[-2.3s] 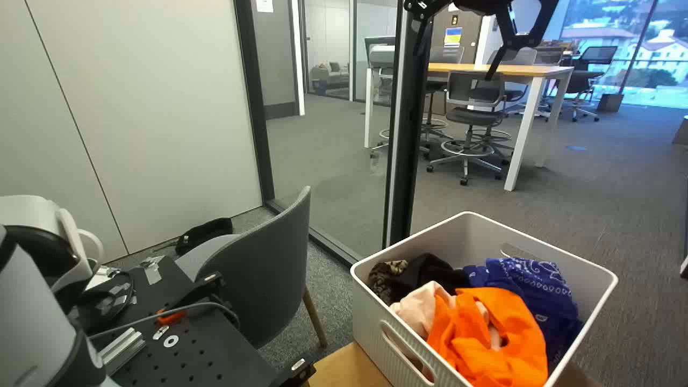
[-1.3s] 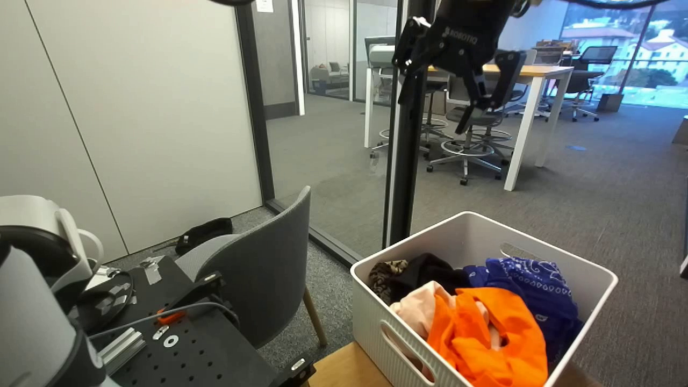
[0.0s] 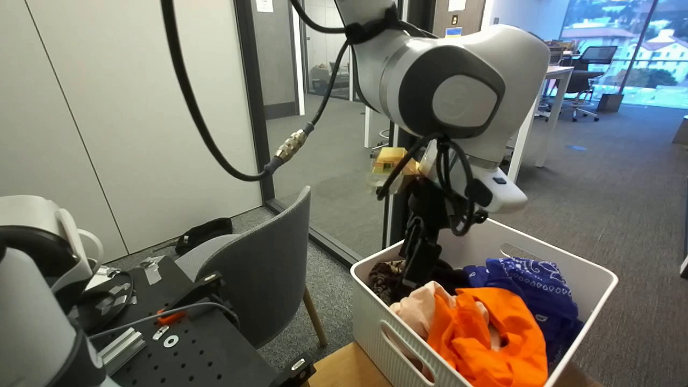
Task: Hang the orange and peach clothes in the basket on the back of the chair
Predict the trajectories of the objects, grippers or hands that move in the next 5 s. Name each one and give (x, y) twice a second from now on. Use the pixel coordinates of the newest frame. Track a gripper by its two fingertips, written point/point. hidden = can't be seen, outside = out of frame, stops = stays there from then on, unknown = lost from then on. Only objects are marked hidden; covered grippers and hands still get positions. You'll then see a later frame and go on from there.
orange cloth: (488, 339) (488, 339) (488, 339) (488, 339) (488, 339) (488, 339) (487, 339) (484, 335) (480, 330) (482, 323) (489, 280)
peach cloth: (433, 316) (433, 317) (433, 318) (433, 319) (432, 319) (432, 319) (432, 318) (430, 311) (427, 302) (432, 293) (442, 270)
gripper: (402, 294)/(404, 260) (396, 312)/(416, 284) (410, 324)/(432, 297) (414, 322)/(435, 294) (417, 321)/(437, 293) (418, 321)/(437, 294) (424, 317)/(431, 306) (426, 313)/(428, 310) (422, 291)/(423, 287) (441, 268)/(441, 264) (463, 214)/(461, 210)

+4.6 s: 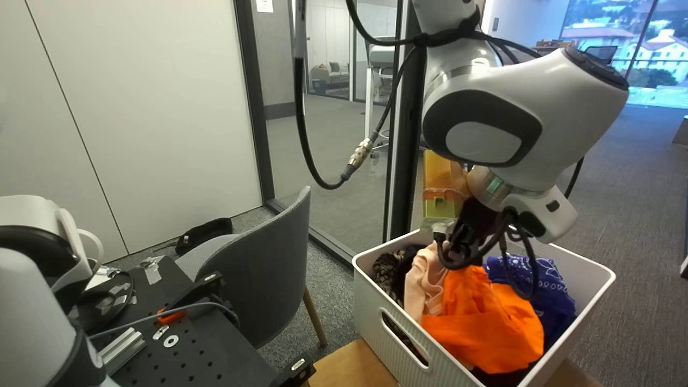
orange cloth: (483, 321) (491, 269) (476, 235) (459, 203) (434, 168) (387, 136) (337, 130) (362, 139) (383, 149) (385, 163) (366, 182)
peach cloth: (433, 291) (444, 265) (432, 236) (418, 207) (397, 176) (351, 135) (307, 120) (325, 133) (343, 145) (355, 154) (334, 177)
gripper: (446, 260)/(446, 256) (464, 201)/(462, 197) (469, 161)/(466, 157) (453, 132)/(449, 129) (395, 90)/(391, 88) (349, 55)/(345, 53) (321, 56)/(316, 54) (335, 67)/(330, 66) (367, 64)/(362, 62) (367, 86)/(363, 84) (341, 114)/(337, 112)

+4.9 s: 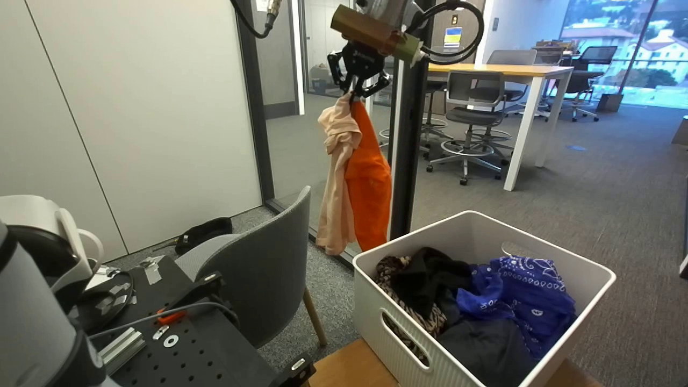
orange cloth: (370, 180) (341, 196) (316, 210) (313, 216) (312, 222) (313, 225) (314, 229) stops
peach cloth: (338, 174) (310, 193) (285, 210) (280, 218) (283, 226) (284, 228) (285, 230) (287, 232) stops
gripper: (347, 110)/(343, 109) (305, 136)/(302, 135) (263, 162)/(259, 161) (251, 186)/(247, 185) (261, 197)/(258, 197) (267, 199)/(260, 197) (280, 198)/(254, 193) (305, 201)/(271, 198) (373, 196)/(334, 198) (414, 163)/(364, 164) (420, 96)/(362, 92)

